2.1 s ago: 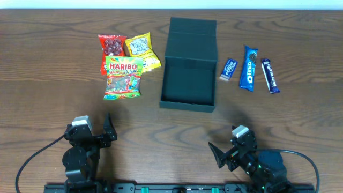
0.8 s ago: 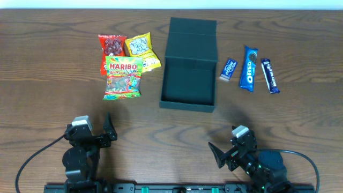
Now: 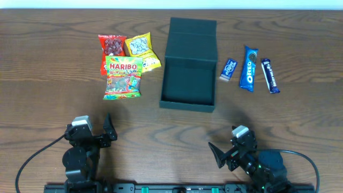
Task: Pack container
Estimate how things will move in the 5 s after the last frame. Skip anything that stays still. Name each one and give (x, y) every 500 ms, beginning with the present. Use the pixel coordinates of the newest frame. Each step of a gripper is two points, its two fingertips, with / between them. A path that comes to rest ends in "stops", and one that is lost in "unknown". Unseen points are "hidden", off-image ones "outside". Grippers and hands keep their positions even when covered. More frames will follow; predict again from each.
green Haribo bag: (123, 78) (123, 78) (123, 78) (123, 78) (123, 78) (123, 76) (122, 74) (134, 69) (173, 68) (177, 74) (181, 80)
left gripper: (84, 118)/(108, 114) (88, 117)/(113, 113) (94, 112)/(119, 110) (98, 98)/(123, 98) (101, 81)/(126, 81) (107, 76)/(126, 76) (113, 76)/(123, 76) (124, 72)/(134, 73) (157, 72)/(166, 75) (150, 71)/(165, 74) (143, 70)/(164, 74)

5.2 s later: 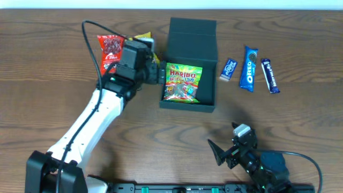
blue Oreo pack: (249, 69) (249, 69) (249, 69) (249, 69) (249, 69) (249, 69) (249, 69) (250, 66) (227, 70) (203, 77) (203, 85)
left gripper: (140, 70)/(164, 73) (134, 72)/(158, 76) (135, 73)/(159, 76) (135, 74)/(159, 77) (135, 75)/(159, 78) (134, 77)/(158, 81) stops
right gripper: (208, 140)/(232, 123) (207, 133)/(228, 120) (212, 123)/(231, 118) (226, 94)/(248, 95) (240, 66)/(263, 71) (237, 66)/(260, 70) (241, 71)/(254, 72) (244, 66)/(255, 68) (221, 69)/(232, 69) (196, 75)/(208, 75) (193, 86)/(208, 87)

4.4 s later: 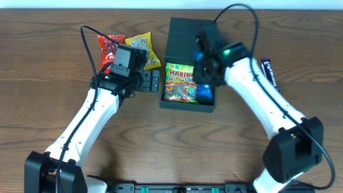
blue Oreo pack: (203, 75) (203, 83) (204, 85) stops
left gripper: (134, 78)/(158, 81) (134, 78)/(158, 81) (134, 78)/(158, 81) (134, 78)/(158, 81) (132, 71)/(156, 75) (130, 63)/(154, 66) (133, 53)/(157, 55) (136, 50)/(153, 51) (138, 48)/(147, 49) (135, 30)/(148, 33) (132, 24)/(158, 28)
right gripper: (197, 73)/(208, 72) (194, 84)/(208, 84) (191, 85)/(209, 86) (188, 83)/(211, 86) (202, 76)/(225, 80) (220, 66)/(243, 73) (221, 66)/(244, 72) (221, 65)/(244, 72) (221, 65)/(244, 72) (226, 64)/(249, 71) (235, 64)/(257, 72)

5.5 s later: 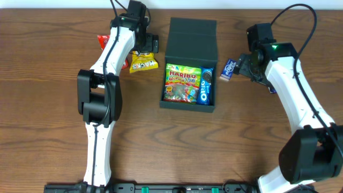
yellow Hacks candy bag: (143, 55) (144, 55) (144, 54) (155, 57) (174, 65) (187, 73) stops
left gripper: (133, 42)/(157, 44) (138, 46)/(153, 47) (141, 46)/(150, 47) (151, 51)/(159, 50) (167, 61)/(175, 59) (178, 71)/(188, 71) (176, 73)/(190, 70) (164, 65)/(178, 59) (125, 47)/(144, 46) (105, 43)/(128, 46) (108, 45)/(123, 46)
right gripper: (235, 64)/(257, 72) (235, 64)/(257, 72) (235, 64)/(257, 72) (242, 65)/(264, 73) (250, 65)/(271, 74) (250, 65)/(271, 74) (250, 65)/(271, 74) (251, 58)/(272, 68) (251, 54)/(272, 64) stops

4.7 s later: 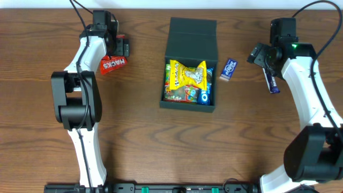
red Hacks candy bag: (113, 54) (110, 49) (153, 49) (181, 73) (189, 89) (191, 93) (190, 93) (189, 93) (186, 93) (182, 92) (183, 92)
left gripper: (105, 47)/(128, 48) (110, 44)/(119, 44) (145, 51)/(154, 48) (172, 76)/(181, 72) (182, 90)/(191, 86) (182, 92)/(193, 88) (181, 89)/(195, 84) (179, 93)/(193, 88) (177, 97)/(190, 93) (174, 98)/(188, 94) (166, 72)/(176, 67)
right gripper: (250, 55)/(271, 64) (249, 55)/(271, 64) (257, 53)/(278, 62) (261, 52)/(282, 62) stops

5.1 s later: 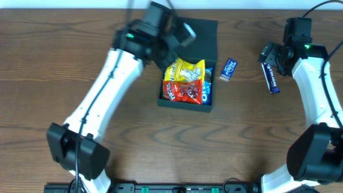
blue Oreo pack: (206, 86) (206, 86) (208, 86) (212, 85) stops
red Hacks candy bag: (183, 92) (183, 92) (185, 92) (190, 92) stops
dark blue Dairy Milk bar: (270, 76) (270, 76) (270, 76) (270, 76) (270, 76) (270, 76) (270, 76) (264, 73) (263, 69) (237, 54) (213, 70)
left gripper: (163, 65)/(173, 60) (131, 72)/(137, 71) (149, 92)/(154, 90) (156, 92)/(161, 91) (145, 84)/(151, 83) (140, 71)/(146, 70) (139, 68)/(145, 67) (139, 68)/(145, 67) (138, 64)/(144, 63) stops
right gripper: (260, 54)/(281, 63) (259, 54)/(281, 63) (259, 54)/(281, 63) (257, 54)/(278, 63) (250, 55)/(272, 63) (254, 63)/(276, 68) (254, 73)/(277, 76) (258, 73)/(268, 75) (258, 67)/(267, 69) (234, 54)/(243, 54) (210, 69)/(219, 68)

